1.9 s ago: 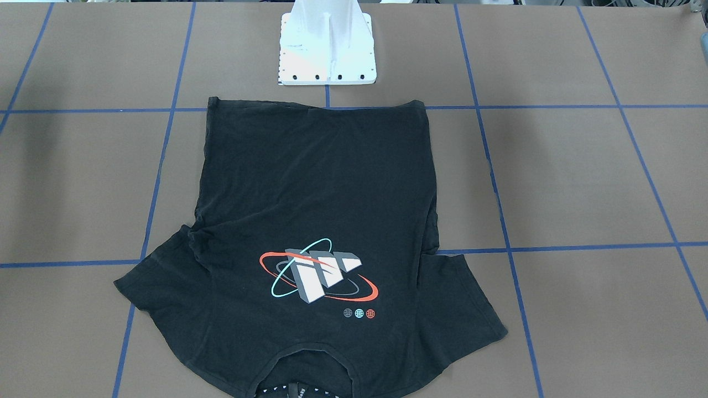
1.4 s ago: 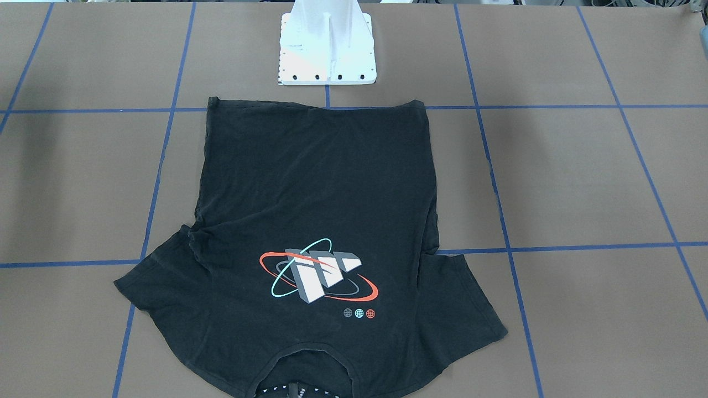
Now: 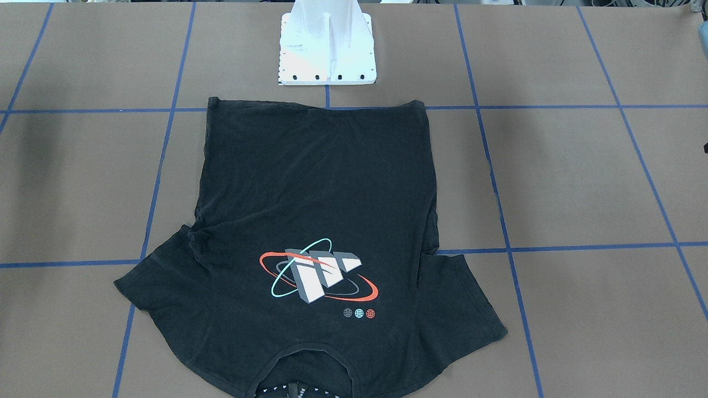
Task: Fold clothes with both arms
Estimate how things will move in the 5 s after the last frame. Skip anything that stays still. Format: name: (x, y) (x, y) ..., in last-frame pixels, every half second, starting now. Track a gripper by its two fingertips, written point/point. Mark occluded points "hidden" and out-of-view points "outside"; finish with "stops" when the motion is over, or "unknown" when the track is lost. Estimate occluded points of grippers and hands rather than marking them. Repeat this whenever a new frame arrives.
robot's left gripper: outside/(707, 152) outside/(705, 148) outside/(703, 142) outside/(702, 141) outside/(702, 141) outside/(702, 141) outside/(702, 141) outside/(702, 141) outside/(702, 141) outside/(701, 141) (686, 191)/(639, 173)
robot's right gripper: outside (20, 246)/outside (96, 272)/(65, 265) (128, 277)/(98, 272) (132, 285)/(105, 282) (123, 286)/(117, 285) (112, 288)/(111, 288) (167, 295)/(166, 294) (249, 296)/(248, 296) (264, 293)/(263, 293) (276, 294)/(253, 291)

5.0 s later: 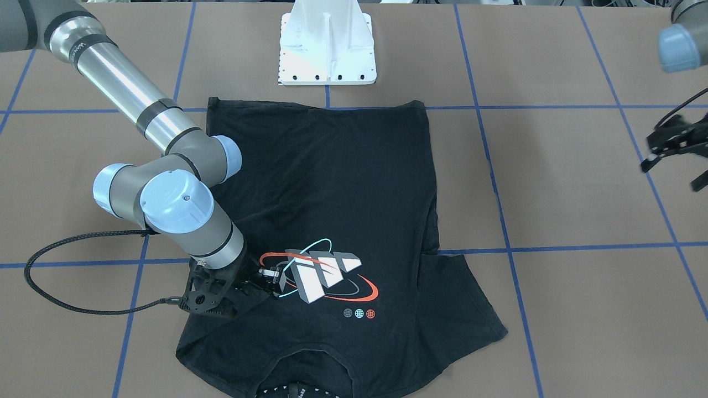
robot's left gripper: (690, 188)/(643, 171) (592, 242)/(548, 221) (549, 309)/(509, 287) (540, 342)/(506, 323) (517, 339)/(495, 327) (512, 336)/(492, 325) (509, 335)/(493, 326) (496, 332)/(495, 332) (474, 314)/(474, 314) (400, 284)/(399, 284) (382, 295)/(382, 295)
robot's right gripper: (276, 294)/(253, 291) (270, 267)/(231, 265) (243, 242)/(206, 242) (231, 231)/(194, 231) (230, 229)/(193, 229) (229, 230)/(193, 230) (224, 225)/(189, 225) (216, 215)/(180, 216) stops

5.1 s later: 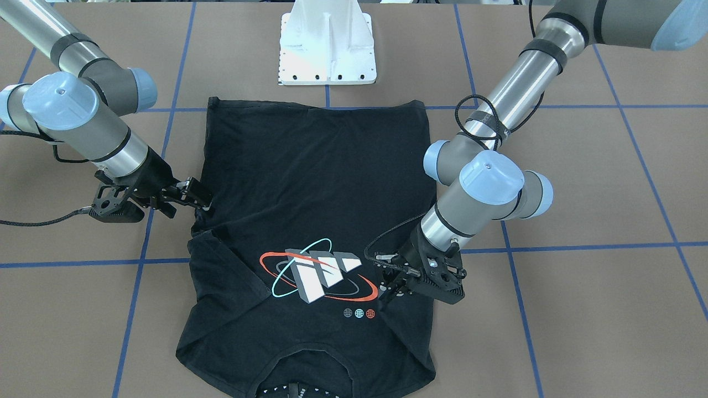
black T-shirt: (313, 259) (313, 259) (313, 259) (313, 259) (313, 259) (313, 259) (313, 259) (310, 254) (307, 250) (304, 247) (302, 244)
robot's left gripper: (382, 298)/(380, 297) (395, 281)/(360, 267) (425, 232)/(388, 212) (425, 220)/(389, 200) (423, 218)/(387, 197) (423, 217)/(387, 197) (424, 218)/(388, 198) (431, 212)/(396, 193) (457, 159)/(428, 146) (433, 124)/(408, 123) (424, 101)/(401, 105)
robot's right gripper: (212, 214)/(176, 215) (213, 211)/(180, 207) (218, 172)/(194, 161) (216, 140)/(197, 127) (222, 115)/(204, 103) (221, 108)/(204, 97) (218, 105)/(211, 100) (216, 98)/(216, 97) (205, 83)/(204, 83) (199, 77)/(198, 76) (198, 77)/(198, 77)

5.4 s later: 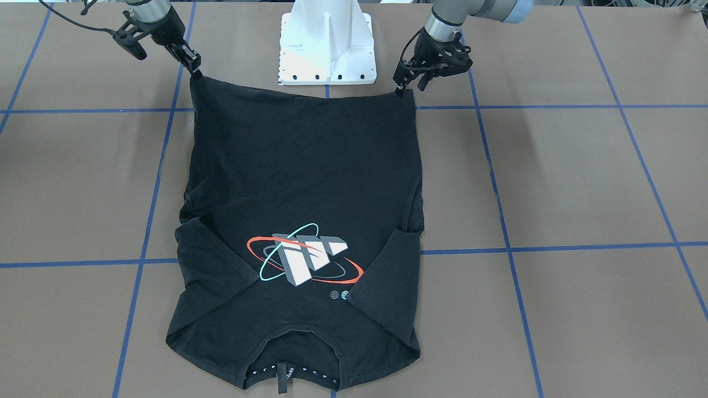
black T-shirt: (300, 241) (300, 241) (300, 241) (299, 238) (298, 230) (295, 216) (292, 202) (291, 202) (291, 211) (291, 224) (292, 238)
robot's left gripper: (418, 91)/(397, 96) (415, 90)/(399, 95) (410, 93)/(404, 94) (407, 86)/(407, 86) (408, 64)/(408, 64) (399, 36)/(399, 36) (390, 14)/(390, 14) (404, 33)/(404, 33) (417, 73)/(417, 73) (421, 121)/(421, 121) (428, 183)/(428, 183)
robot's right gripper: (199, 77)/(198, 77) (199, 77)/(198, 77) (198, 77)/(198, 77) (199, 76)/(198, 76) (192, 63)/(192, 62) (171, 47)/(170, 46) (154, 36)/(154, 36) (156, 62)/(155, 61) (147, 97)/(147, 97) (136, 145)/(136, 144) (143, 208)/(142, 207)

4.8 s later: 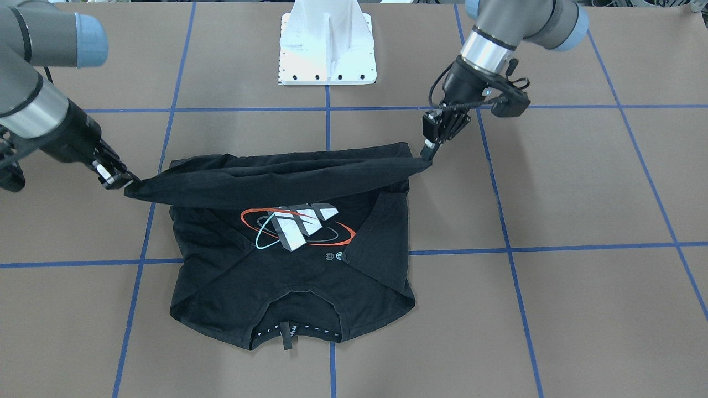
robot's left gripper: (425, 160)/(425, 160) (432, 233)/(432, 233) (456, 290)/(445, 294) (463, 285)/(434, 293) (465, 270)/(435, 277) (466, 268)/(436, 275) (466, 267)/(436, 274) (465, 266)/(435, 273) (467, 266)/(437, 273) stops
robot's right gripper: (139, 188)/(138, 187) (155, 245)/(154, 244) (164, 287)/(159, 280) (176, 292)/(156, 266) (178, 231)/(161, 202) (192, 185)/(175, 165) (198, 181)/(181, 165) (193, 182)/(178, 168) (190, 182)/(182, 175) (181, 180)/(181, 180) (166, 158)/(166, 157)

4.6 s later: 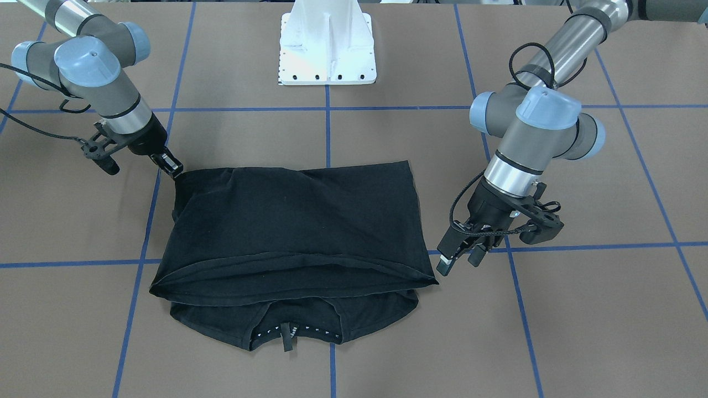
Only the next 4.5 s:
black T-shirt: (294, 248) (283, 231) (275, 216) (274, 203) (274, 191) (273, 182) (273, 182) (273, 182) (273, 182) (282, 190)
robot's left gripper: (471, 265)/(442, 273) (470, 262)/(440, 269) (461, 233)/(432, 235) (432, 194)/(404, 191) (412, 165)/(382, 166) (413, 170)/(387, 174) (412, 172)/(389, 176) (413, 172)/(391, 176) (406, 173)/(395, 175) (405, 184)/(404, 185)
robot's right gripper: (180, 180)/(180, 180) (165, 152)/(165, 152) (202, 90)/(201, 89) (232, 46)/(228, 43) (228, 55)/(208, 35) (220, 109)/(202, 83) (214, 127)/(196, 103) stops

